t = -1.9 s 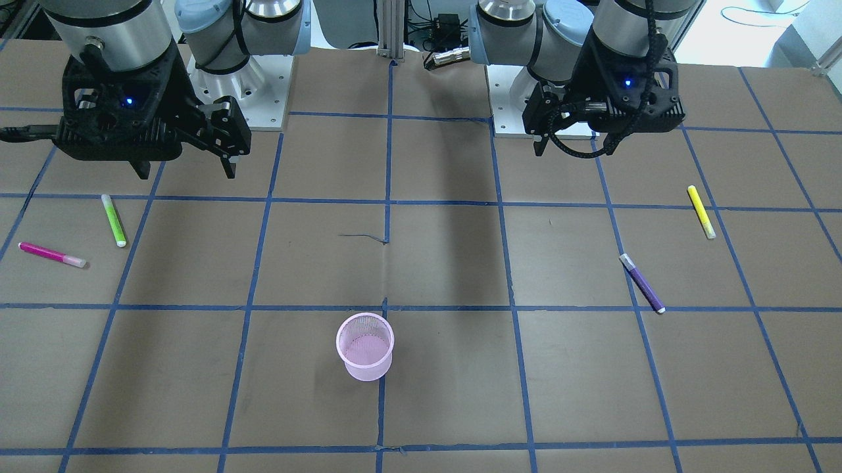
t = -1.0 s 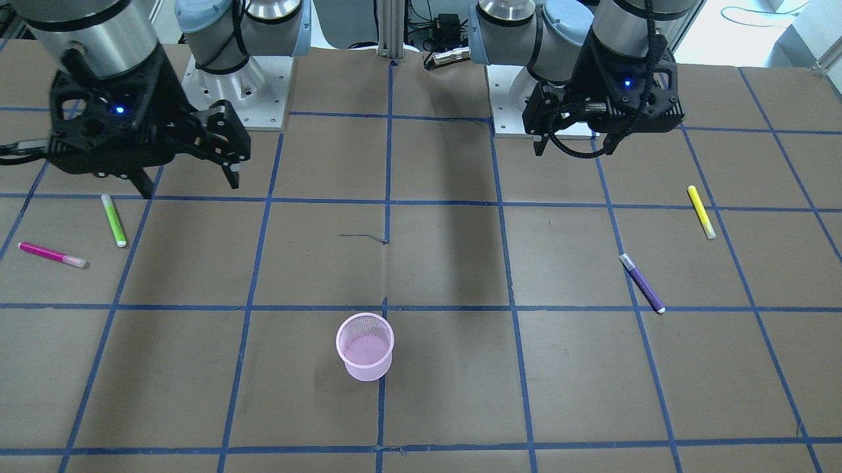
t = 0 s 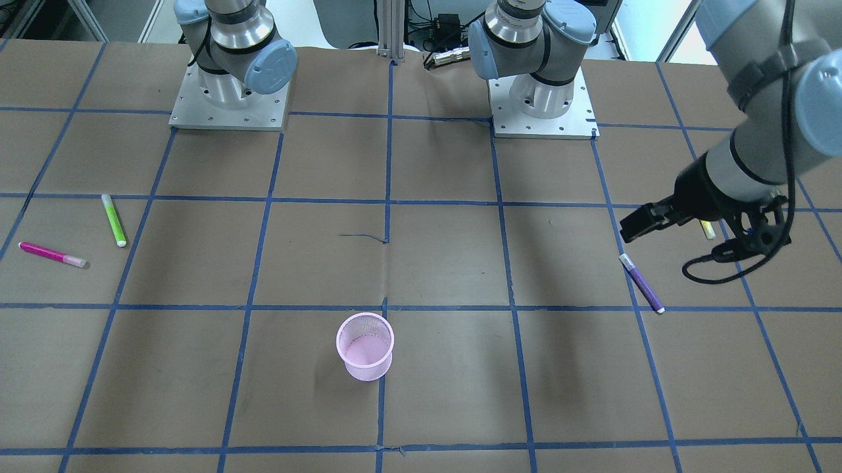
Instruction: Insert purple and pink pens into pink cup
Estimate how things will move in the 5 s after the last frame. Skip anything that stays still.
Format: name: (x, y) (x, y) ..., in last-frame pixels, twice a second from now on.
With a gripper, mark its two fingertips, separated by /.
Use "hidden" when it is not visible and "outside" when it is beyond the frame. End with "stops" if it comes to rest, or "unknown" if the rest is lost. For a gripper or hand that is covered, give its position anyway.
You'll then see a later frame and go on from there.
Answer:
pink pen: (53, 255) (53, 255) (53, 255) (53, 255) (53, 255) (53, 255) (53, 254) (53, 254) (48, 251) (44, 248) (77, 249)
robot's left gripper: (672, 220)/(624, 236) (693, 272)/(653, 292) (675, 283)/(642, 307) (668, 291)/(637, 314) (667, 290)/(637, 312) (659, 291)/(638, 306) (649, 298)/(641, 304) stops
robot's right gripper: outside outside outside (24, 211)/outside (31, 220)/(8, 255) (35, 222)/(13, 255) (42, 225)/(21, 257) (45, 231)/(28, 257) (40, 238)/(32, 250) (19, 232)/(12, 242) (7, 225)/outside

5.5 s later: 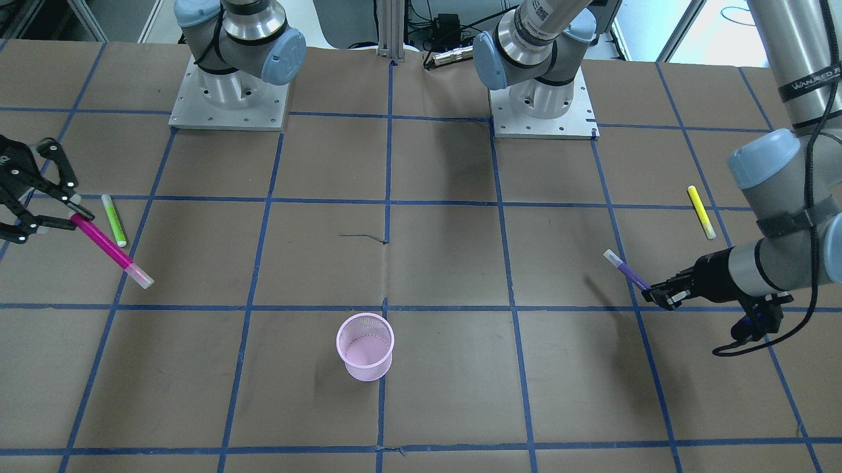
pink pen: (112, 250) (221, 270) (311, 296) (344, 307) (360, 316) (363, 328) (366, 340) stops
purple pen: (633, 276) (626, 273) (624, 273) (622, 273) (617, 275) (591, 283) (566, 291) (536, 302) (469, 325) (419, 341) (406, 344)
robot's left gripper: (649, 292)/(643, 296) (640, 290)/(634, 294) (639, 289)/(633, 292) (640, 288)/(634, 291) (635, 290)/(629, 292) (631, 291)/(624, 293) (594, 302)/(585, 303) (535, 323)/(524, 324) (471, 338)/(459, 339) (429, 352)/(417, 352) (400, 356)/(388, 356)
robot's right gripper: (96, 222)/(84, 233) (224, 242)/(210, 250) (313, 270)/(300, 277) (346, 279)/(335, 286) (351, 285)/(338, 294) (353, 277)/(312, 303) (263, 232)/(191, 257) (238, 164)/(166, 166) (236, 155)/(166, 152) stops

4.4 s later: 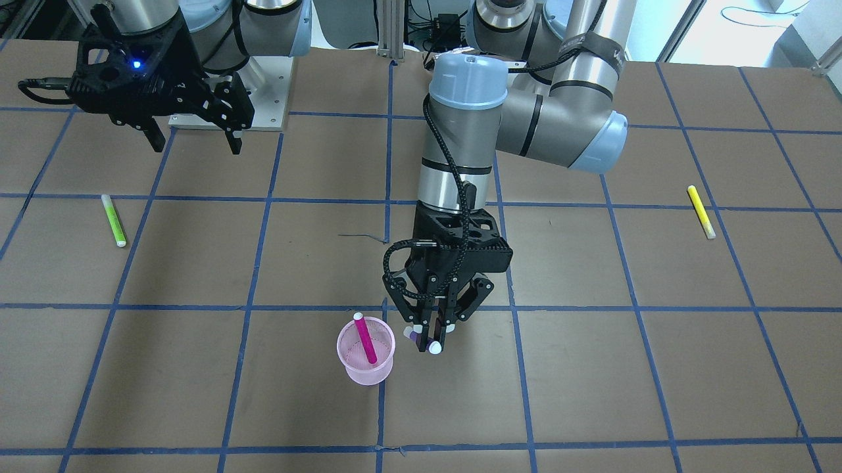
purple pen: (422, 340) (409, 343) (396, 346) (383, 349) (377, 352) (371, 355) stops
robot's left gripper: (436, 349)/(424, 350) (406, 356)/(393, 356) (394, 353)/(382, 353) (389, 352)/(378, 352) (386, 346)/(375, 346) (402, 344)/(367, 344) (451, 343)/(390, 346) (579, 297)/(514, 303) (619, 205)/(552, 207) (612, 193)/(546, 192) (598, 188)/(533, 185)

